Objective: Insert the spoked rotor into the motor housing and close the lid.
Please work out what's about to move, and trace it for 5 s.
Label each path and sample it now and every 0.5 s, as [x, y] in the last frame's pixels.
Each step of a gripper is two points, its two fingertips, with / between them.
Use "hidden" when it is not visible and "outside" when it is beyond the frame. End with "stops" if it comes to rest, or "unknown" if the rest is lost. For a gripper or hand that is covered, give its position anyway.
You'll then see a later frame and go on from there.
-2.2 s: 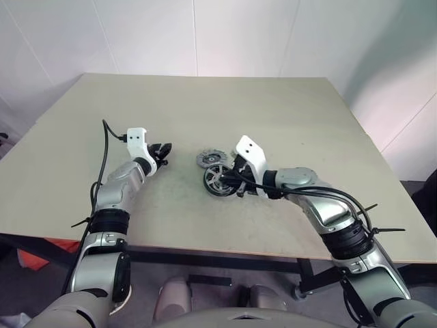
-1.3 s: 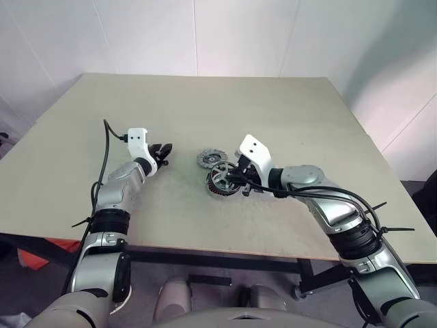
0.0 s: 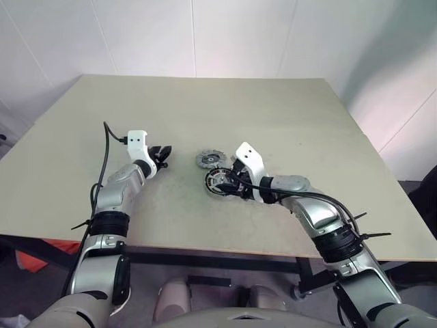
round motor housing: [222, 182] [222, 184] [220, 184] [219, 183] [219, 183] [214, 181] [217, 182] [218, 186] [221, 184] [221, 178] [215, 176]
round grey lid: [211, 159] [212, 160] [209, 160] [209, 159] [208, 158] [213, 156] [223, 158] [227, 161] [239, 166] [250, 174] [250, 178]
right gripper: [215, 186]/[225, 175] [236, 173]/[238, 157] [254, 167]/[248, 146] [244, 174]/[239, 157] [234, 181]/[230, 168] [229, 182]/[226, 171] [232, 183]/[234, 172] [235, 187]/[231, 177] [237, 187]/[235, 178] [230, 184]/[231, 173] [224, 181]/[225, 169]

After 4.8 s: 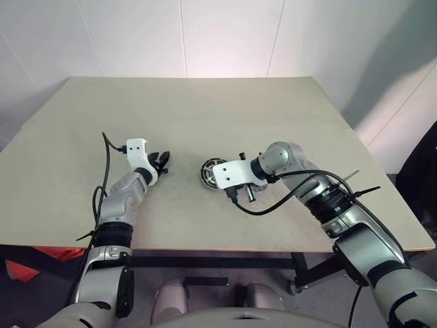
round grey lid: [251, 179] [249, 178] [251, 176] [251, 178] [251, 176] [244, 163] [224, 167] [218, 170] [218, 173] stops
left gripper: [159, 152]/[169, 151] [160, 152]/[170, 152] [179, 152]/[188, 152] [182, 151]/[191, 151] [179, 149]/[189, 150] stops
right gripper: [227, 182]/[227, 171] [220, 179]/[221, 166] [259, 163]/[264, 169] [255, 183]/[260, 190] [245, 174]/[253, 186] [231, 155]/[238, 165] [221, 165]/[238, 162] [211, 172]/[229, 162] [208, 176]/[223, 162] stops

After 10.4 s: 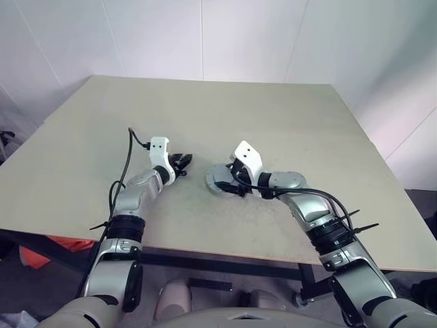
round motor housing: [222, 181] [222, 181] [225, 182] [228, 182] [230, 181] [231, 180] [231, 180] [229, 180] [227, 179] [226, 175] [225, 169]
round grey lid: [223, 178] [223, 178] [225, 178] [228, 178] [230, 176] [231, 176] [231, 176] [230, 176] [227, 175] [226, 171] [225, 165]
left gripper: [182, 154]/[193, 154] [210, 164]/[216, 164] [209, 173]/[214, 173] [205, 171]/[210, 170] [206, 159]/[210, 156] [209, 158]/[214, 155] [213, 170]/[218, 167] [214, 176]/[219, 174] [211, 175]/[216, 173] [209, 174]/[214, 171] [208, 172]/[214, 169]
right gripper: [214, 182]/[226, 165] [214, 183]/[226, 165] [217, 183]/[231, 165] [222, 182]/[237, 165] [227, 181]/[243, 165] [231, 177]/[245, 165] [242, 167]/[251, 166] [246, 167]/[255, 175] [230, 174]/[244, 189] [214, 170]/[229, 186] [214, 166]/[226, 179]

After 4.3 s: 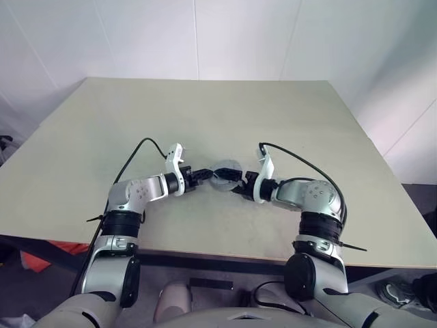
round motor housing: [226, 177] [226, 171] [234, 152] [215, 137] [203, 137] [202, 143] [201, 143] [196, 151] [157, 155] [135, 158] [131, 159]
round grey lid: [226, 173] [226, 167] [234, 147] [215, 132] [203, 133] [203, 139] [202, 140] [197, 147] [157, 150] [135, 153] [131, 155]
left gripper: [210, 174]/[214, 172] [209, 173]/[214, 170] [199, 161]/[203, 159] [188, 138]/[191, 131] [195, 136]/[192, 120] [198, 135]/[202, 122] [196, 136]/[200, 123] [193, 146]/[196, 133] [153, 151]/[152, 139] [123, 155]/[121, 141] [103, 147]/[104, 132]
right gripper: [214, 172]/[230, 189] [214, 167]/[227, 182] [225, 148]/[234, 159] [206, 132]/[215, 146] [194, 135]/[205, 149] [193, 141]/[205, 154] [191, 142]/[204, 154] [199, 133]/[212, 145] [204, 134]/[213, 142] [205, 137]/[212, 143] [209, 136]/[221, 139]

